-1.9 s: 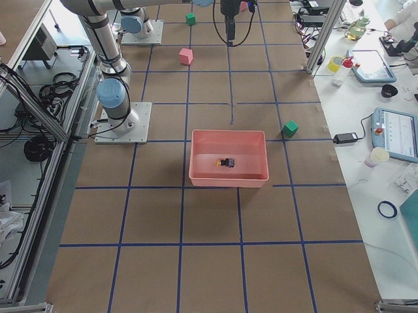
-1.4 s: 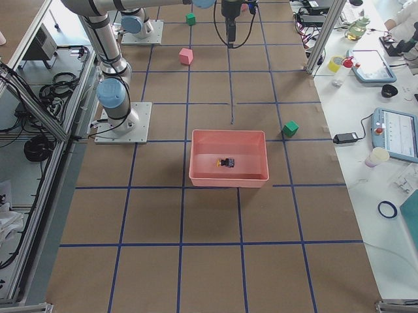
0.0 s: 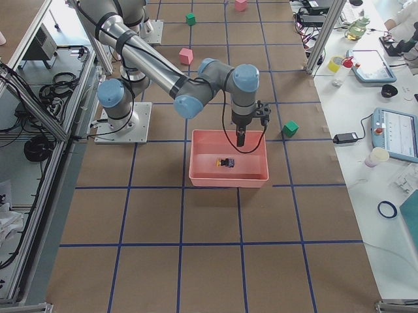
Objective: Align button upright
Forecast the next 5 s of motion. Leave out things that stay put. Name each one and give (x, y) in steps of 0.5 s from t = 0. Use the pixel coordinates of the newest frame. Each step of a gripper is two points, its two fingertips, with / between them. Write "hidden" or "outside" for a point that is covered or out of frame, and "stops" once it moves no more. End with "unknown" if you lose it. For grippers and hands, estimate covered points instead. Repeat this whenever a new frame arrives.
black push button with yellow cap: (226, 162) (226, 162) (226, 162) (226, 162) (226, 162) (226, 162) (226, 161) (225, 161) (232, 146) (239, 129) (247, 111)
robot's right gripper: (240, 127)/(240, 144) (237, 145)/(236, 162) (237, 149)/(236, 166) (235, 150)/(234, 167) (233, 150)/(232, 166) (231, 150)/(230, 166) (230, 151)/(229, 166) (229, 155)/(229, 163) (232, 154)/(232, 161) (240, 145)/(240, 152) (253, 112)/(254, 119)

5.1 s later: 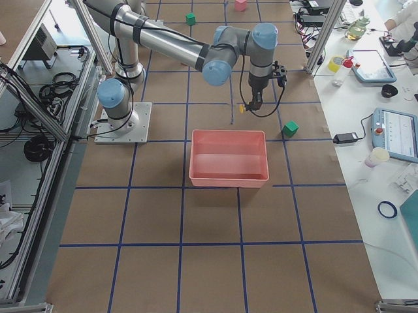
black push button with yellow cap: (249, 108) (244, 87) (240, 68) (236, 67) (233, 67) (229, 67) stops
robot's right gripper: (254, 103)/(255, 110) (250, 71)/(250, 77) (244, 63)/(243, 69) (239, 60)/(238, 65) (235, 61)/(234, 66) (233, 63)/(232, 68) (232, 64)/(231, 69) (232, 63)/(231, 69) (233, 54)/(232, 65) (235, 50)/(234, 61) (229, 49)/(230, 61)

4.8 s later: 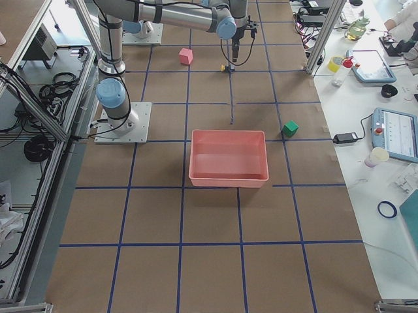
robot's left gripper: outside outside outside outside outside outside/(229, 3) (225, 14)/(225, 24) (224, 29)/(225, 38) (223, 39)/(225, 48) (221, 48)/(223, 57) (221, 52)/(224, 61)
robot's right gripper: (232, 50)/(232, 62) (227, 45)/(228, 58) stops

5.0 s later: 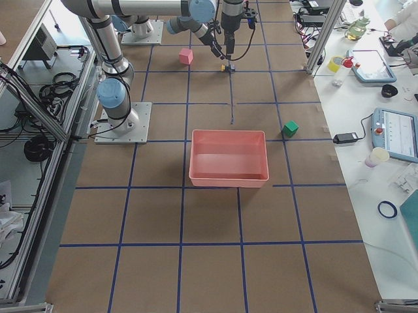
black push button with yellow cap: (228, 68) (228, 68) (228, 68) (228, 68) (231, 65) (233, 61) (231, 58) (229, 61) (228, 63) stops
robot's left gripper: (221, 52)/(224, 60) (223, 59)/(226, 67) (223, 62)/(225, 71) (225, 65)/(225, 69) (226, 63)/(227, 67) (229, 56)/(230, 60) (226, 52)/(229, 55) (227, 55)/(232, 57) (225, 62)/(230, 64) stops

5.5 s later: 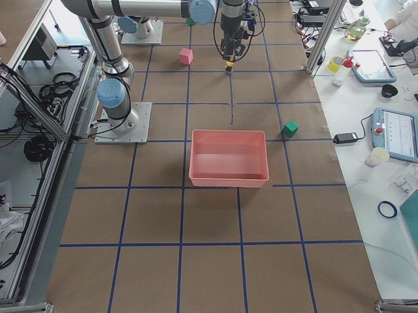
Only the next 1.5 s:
robot's left gripper: (224, 57)/(233, 60) (231, 38)/(241, 40) (228, 8)/(238, 10) outside

